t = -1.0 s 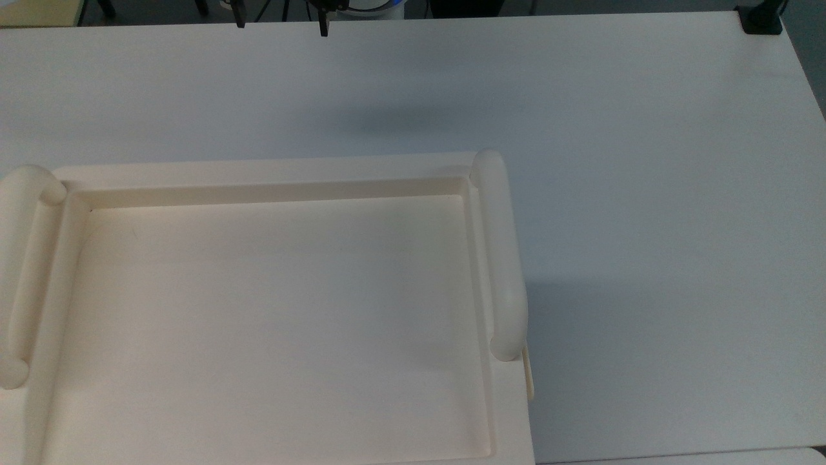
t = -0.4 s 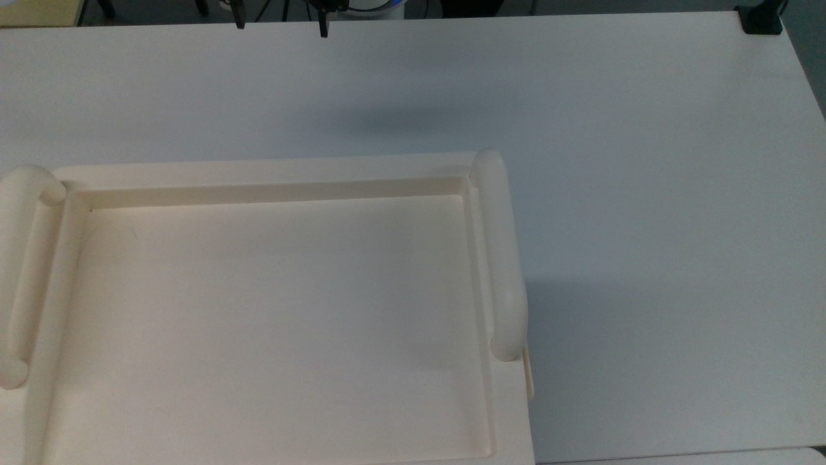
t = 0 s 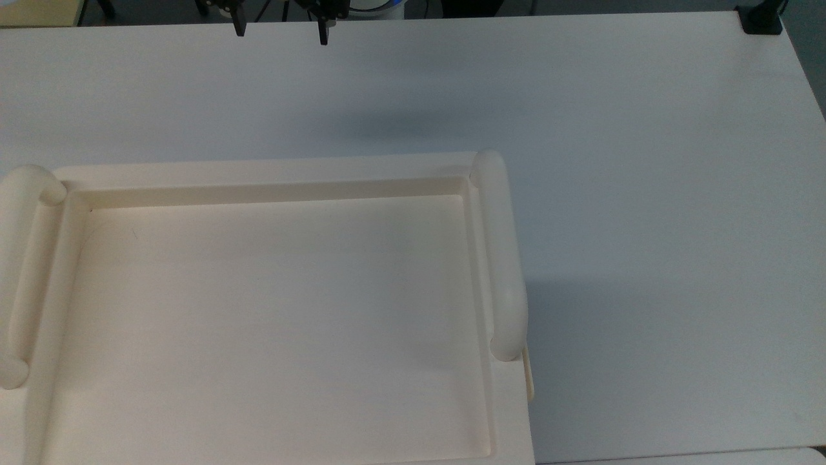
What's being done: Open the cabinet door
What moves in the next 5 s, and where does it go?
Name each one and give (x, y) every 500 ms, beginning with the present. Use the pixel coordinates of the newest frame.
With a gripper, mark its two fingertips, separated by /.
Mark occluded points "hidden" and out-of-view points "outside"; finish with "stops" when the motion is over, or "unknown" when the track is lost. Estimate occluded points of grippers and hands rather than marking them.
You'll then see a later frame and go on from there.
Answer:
cream cabinet door: hidden hidden hidden hidden hidden hidden hidden hidden (287, 181) (279, 168) (273, 161)
gripper: (249, 33)/(323, 41) (267, 93)/(344, 98) (316, 141)/(402, 143) (358, 157)/(445, 157) (387, 197)/(450, 197) (400, 206)/(433, 206) (408, 209)/(424, 209) (410, 207)/(423, 207) (356, 149)/(400, 151) (289, 63)/(372, 70) (303, 26)/(400, 22)

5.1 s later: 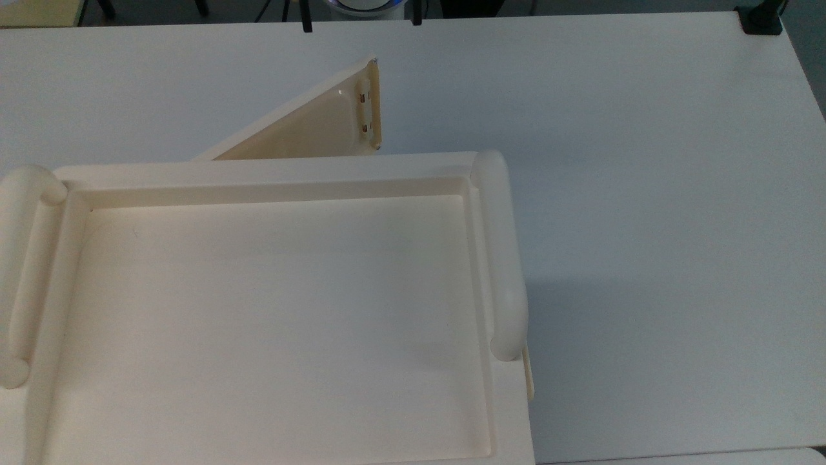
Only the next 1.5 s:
cream cabinet door: (272, 160) (269, 158) (184, 134) (142, 126)
gripper: (317, 34)/(415, 27) (356, 106)/(444, 96) (260, 89)/(342, 88) (265, 77)/(342, 76)

